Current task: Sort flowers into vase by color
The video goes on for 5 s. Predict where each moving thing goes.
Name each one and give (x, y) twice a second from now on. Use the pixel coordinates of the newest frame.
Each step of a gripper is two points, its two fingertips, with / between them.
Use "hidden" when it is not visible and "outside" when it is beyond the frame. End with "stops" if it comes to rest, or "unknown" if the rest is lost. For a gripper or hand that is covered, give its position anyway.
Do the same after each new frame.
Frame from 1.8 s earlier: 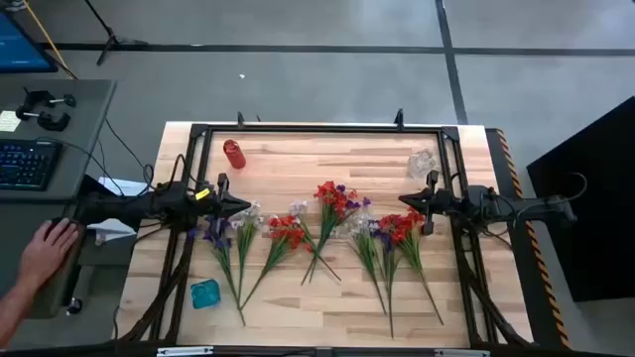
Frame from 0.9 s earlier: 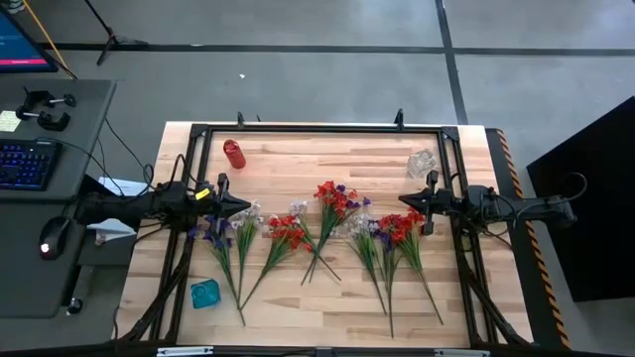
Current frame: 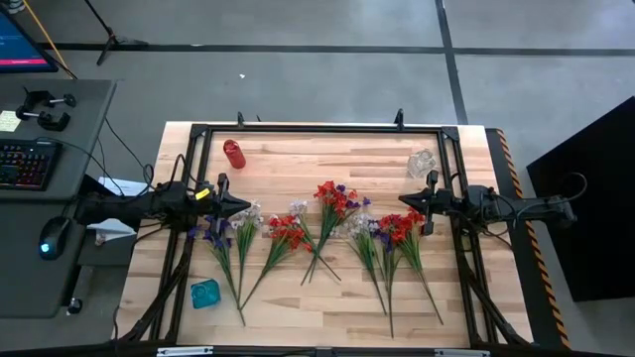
red flower bunch: (278, 250) (278, 250) (278, 250) (278, 250) (278, 250) (278, 250) (278, 250) (278, 250) (278, 250) (277, 249) (280, 235)
robot's left gripper: (251, 206)/(251, 206) (251, 206)/(251, 206) (251, 206)/(251, 206) (250, 203)/(250, 203) (193, 150)/(193, 150) (259, 170)/(259, 170) (266, 266)/(266, 266) (259, 279)/(262, 285) (260, 262)/(268, 274) (261, 261)/(268, 271) (261, 261)/(261, 261)

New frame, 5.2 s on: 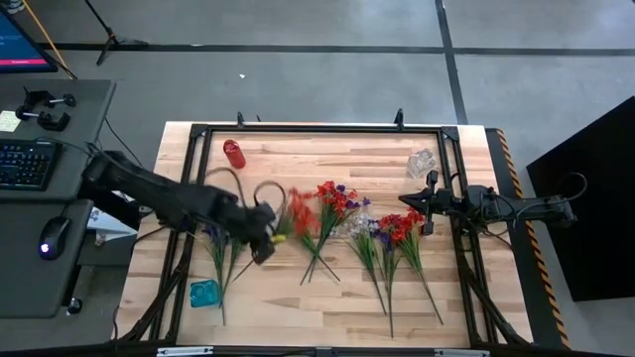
red flower bunch: (284, 227) (258, 135) (225, 107) (219, 98) (217, 102) (219, 113) (222, 123) stops
robot's left gripper: (272, 241)/(273, 241) (257, 141)/(257, 142) (233, 119)/(233, 119) (222, 111)/(222, 111) (221, 117)/(221, 117) (223, 125)/(226, 125) (222, 126)/(235, 130) (220, 151)/(232, 156) (241, 185)/(248, 189) (286, 231)/(290, 242) (320, 236)/(327, 248)

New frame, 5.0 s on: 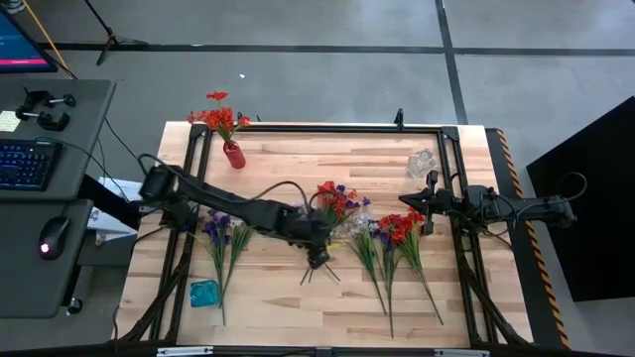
red flower bunch: (328, 216) (328, 216) (328, 216) (330, 212) (336, 189) (309, 157) (239, 118) (201, 111) (211, 145) (236, 162) (242, 141)
robot's left gripper: (320, 236)/(327, 248) (320, 226)/(329, 236) (316, 232)/(326, 241) (320, 234)/(325, 239) (324, 228)/(324, 228) (299, 158)/(299, 158) (232, 141)/(232, 141) (218, 133)/(218, 133) (229, 154)/(229, 154) (241, 160)/(241, 160) (243, 143)/(243, 143)

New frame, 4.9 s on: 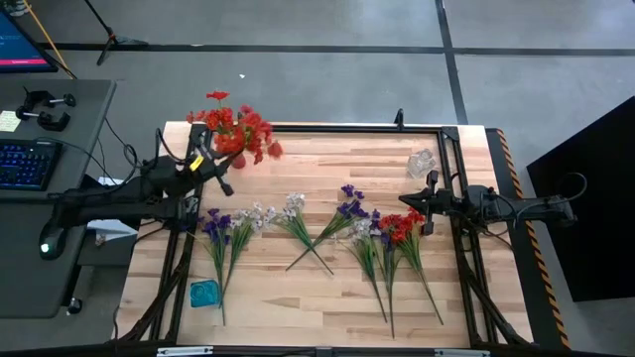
red flower bunch: (222, 125) (222, 125) (222, 125) (222, 124) (221, 124) (217, 123) (212, 124) stops
red flower bunch: (241, 142) (246, 140) (251, 138) (255, 135) (254, 127) (237, 117) (228, 111) (223, 108) (225, 111) stops
robot's left gripper: (243, 147)/(243, 147) (245, 142)/(245, 142) (244, 140)/(244, 140) (248, 134)/(248, 134) (247, 130)/(247, 130) (236, 127)/(236, 127) (222, 122)/(223, 122) (221, 121)/(225, 123) (218, 120)/(229, 125) (215, 123)/(228, 130) (225, 127)/(237, 136)

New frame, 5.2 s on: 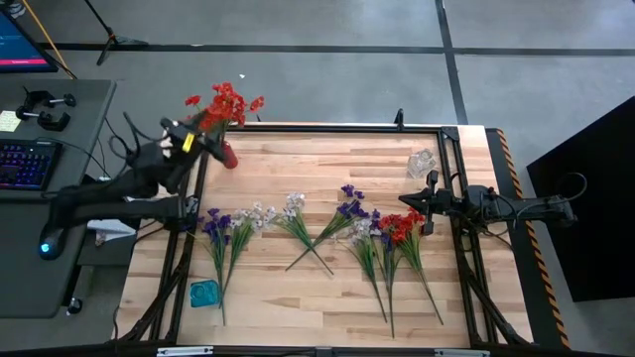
robot's left gripper: (209, 108)/(224, 116) (237, 159)/(248, 165) (239, 160)/(248, 162) (249, 139)/(258, 143) (227, 142)/(237, 144) (225, 144)/(235, 146) (222, 132)/(232, 134) (215, 127)/(225, 129) (220, 128)/(221, 128) (219, 134)/(220, 134) (219, 134)/(220, 134)

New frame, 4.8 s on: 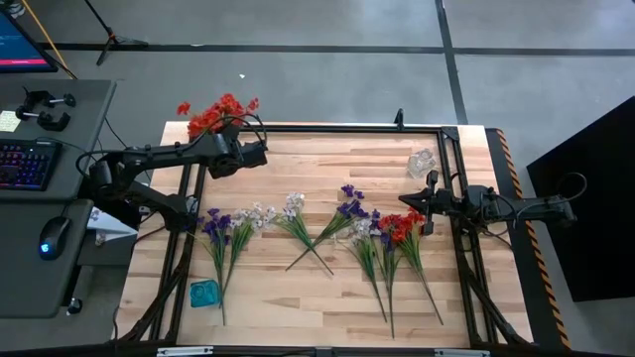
robot's left gripper: (219, 134)/(220, 134) (211, 129)/(218, 131) (204, 127)/(218, 129) (211, 118)/(227, 123) (209, 100)/(225, 105) (281, 120)/(291, 129) (331, 206)/(335, 220) (327, 179)/(329, 191) (293, 159)/(292, 175) (290, 162)/(289, 180) (258, 154)/(255, 171)
robot's right gripper: (398, 198)/(398, 198) (398, 198)/(398, 198) (398, 198)/(398, 198) (398, 198)/(398, 198) (398, 198)/(398, 198) (398, 198)/(398, 198) (398, 198)/(398, 198) (403, 195)/(403, 195) (417, 207)/(417, 207) (430, 284)/(431, 283) (417, 275)/(428, 269)

